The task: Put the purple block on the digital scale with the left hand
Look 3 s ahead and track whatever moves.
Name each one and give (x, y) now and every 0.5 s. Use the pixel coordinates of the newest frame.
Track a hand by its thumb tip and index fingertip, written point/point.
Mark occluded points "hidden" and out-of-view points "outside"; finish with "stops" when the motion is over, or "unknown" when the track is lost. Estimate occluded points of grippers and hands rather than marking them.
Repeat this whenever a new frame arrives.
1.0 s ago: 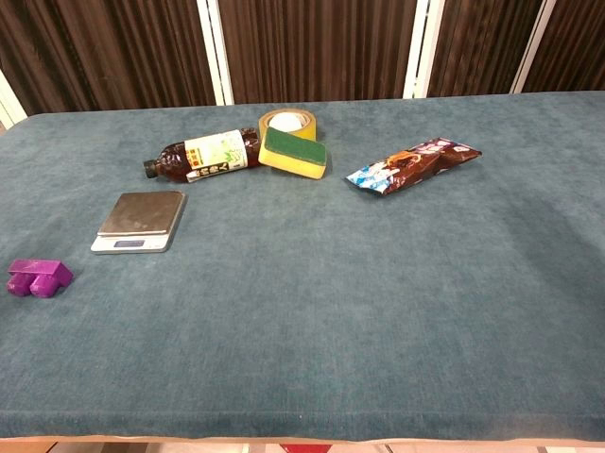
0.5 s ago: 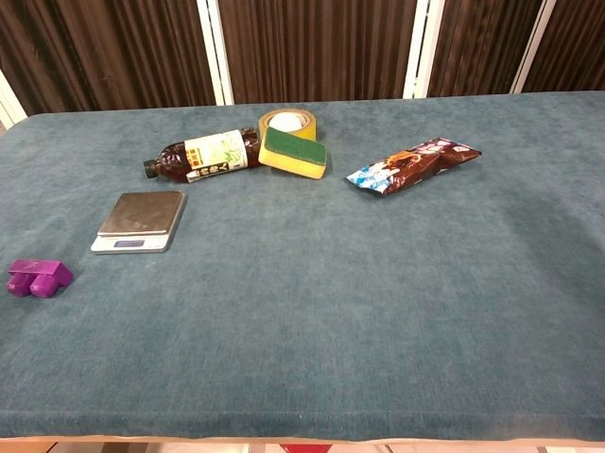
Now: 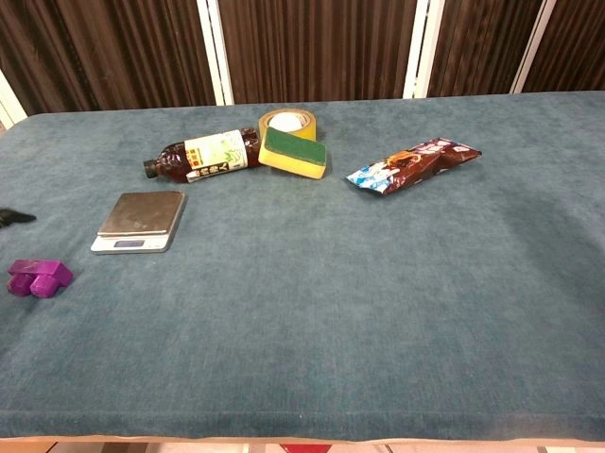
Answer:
purple block: (40, 277) (41, 272) (60, 241) (102, 200) (135, 200) (139, 204) (139, 204)
left robot hand: (0, 289)/(36, 218) (26, 291)/(58, 234) (51, 258)/(68, 225) (95, 217)/(108, 186) (130, 216)/(139, 185) (144, 219)/(161, 153) outside

